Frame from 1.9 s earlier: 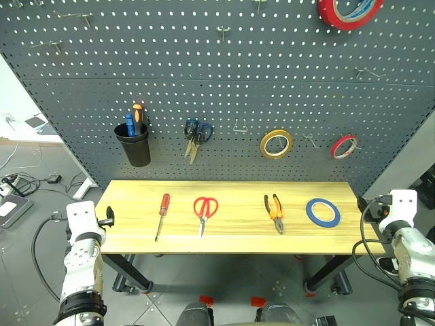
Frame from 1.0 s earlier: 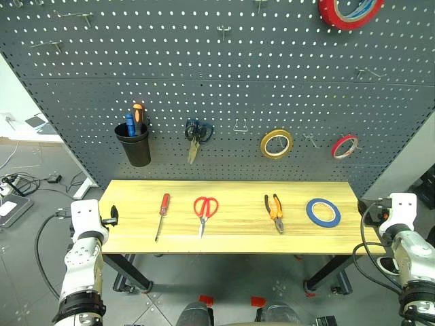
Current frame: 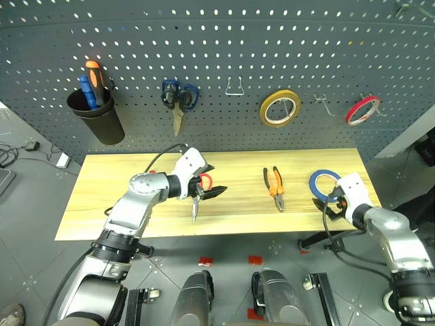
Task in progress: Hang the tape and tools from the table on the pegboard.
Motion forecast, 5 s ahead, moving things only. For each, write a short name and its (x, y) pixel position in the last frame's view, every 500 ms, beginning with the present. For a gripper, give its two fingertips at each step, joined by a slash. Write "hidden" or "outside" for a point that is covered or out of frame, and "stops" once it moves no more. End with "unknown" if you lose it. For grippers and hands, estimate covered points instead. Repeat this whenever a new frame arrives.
blue tape roll: (326, 185) (329, 179) (329, 180) (348, 135) (339, 107) (330, 110) (328, 107) (325, 105) (325, 105) (327, 105) (330, 105)
orange and black pliers: (275, 187) (276, 181) (277, 182) (277, 181) (277, 181) (275, 180) (272, 180) (269, 177) (267, 168) (252, 113) (228, 20)
red-handled scissors: (198, 192) (196, 187) (198, 186) (198, 185) (197, 185) stops
red-handled screwdriver: (150, 194) (145, 188) (148, 187) (149, 185) (147, 187) stops
left gripper: (215, 167)/(228, 187) (244, 174)/(253, 198) (254, 165)/(262, 193) (255, 130)/(273, 156) (262, 117)/(283, 141) (200, 144)/(217, 166) (198, 162)/(208, 186) (198, 166)/(206, 190) (199, 156)/(212, 179) (188, 132)/(211, 151) (164, 100)/(196, 114)
right gripper: (312, 198)/(336, 187) (307, 196)/(325, 181) (322, 196)/(327, 190) (326, 156)/(332, 151) (316, 126)/(327, 120) (285, 164)/(311, 161) (269, 178)/(289, 174) (262, 179)/(276, 177) (260, 173)/(270, 171) (245, 121)/(254, 119) (218, 27)/(228, 24)

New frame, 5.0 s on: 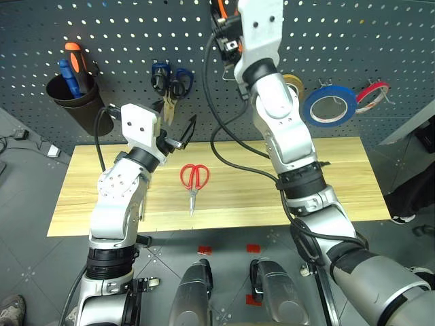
orange and black pliers: (228, 20) (233, 20) (241, 37) (249, 61) (250, 65) stops
red-handled scissors: (194, 185) (197, 183) (199, 183) (198, 183) (197, 183) (199, 183) (199, 183) (198, 183) (195, 155) (182, 120) (178, 106)
left gripper: (164, 100)/(196, 114) (172, 101)/(205, 112) (176, 107)/(210, 116) (178, 127)/(210, 133) (180, 174)/(206, 178) (184, 195)/(203, 199) (190, 195)/(199, 197) (192, 194)/(197, 195) (188, 170)/(192, 171) (173, 137)/(179, 139) (169, 123)/(175, 125)
right gripper: (218, 27)/(228, 24) (224, 34)/(233, 32) (233, 61)/(242, 59) (229, 82)/(253, 77) (227, 144)/(253, 127) (219, 192)/(237, 168) (220, 202)/(235, 178) (227, 194)/(244, 169) (220, 184)/(240, 147) (221, 167)/(241, 130) (217, 153)/(238, 115)

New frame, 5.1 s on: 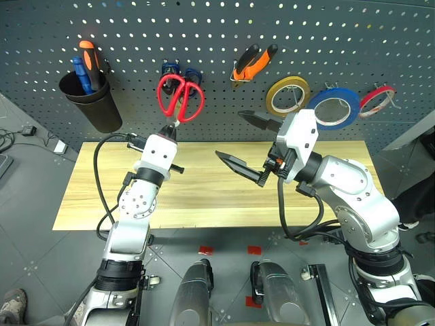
blue tape roll: (333, 108) (330, 107) (330, 107) (328, 104) (332, 105) (335, 106) (333, 106) (331, 107) (325, 115) (320, 130) (316, 138)
orange and black pliers: (252, 65) (246, 65) (249, 64) (246, 60) (251, 60) (253, 61) (251, 61) (250, 62) (250, 74) (248, 93) (249, 104)
red-handled scissors: (179, 106) (171, 97) (173, 94) (169, 92) (173, 92) (175, 92) (173, 92) (172, 92) (177, 101) (186, 117) (192, 126)
red-handled screwdriver: (150, 185) (145, 187) (145, 185) (143, 185) (148, 171) (127, 125) (98, 100) (70, 75) (91, 82) (121, 102) (133, 110)
left gripper: (170, 123)/(175, 124) (141, 168)/(171, 167) (125, 175)/(149, 175) (135, 178)/(154, 177) (146, 162)/(158, 164) (124, 115)/(136, 121) (90, 85)/(107, 90) (56, 55)/(77, 60) (70, 78)/(110, 82) (107, 146)/(143, 145) (104, 169)/(135, 168)
right gripper: (215, 151)/(237, 112) (222, 170)/(243, 144) (204, 197)/(224, 170) (207, 200)/(224, 173) (206, 179)/(225, 146) (203, 157)/(225, 122) (196, 143)/(220, 107) (188, 129)/(214, 93) (202, 129)/(229, 98) (246, 152)/(273, 135) (277, 179)/(303, 173)

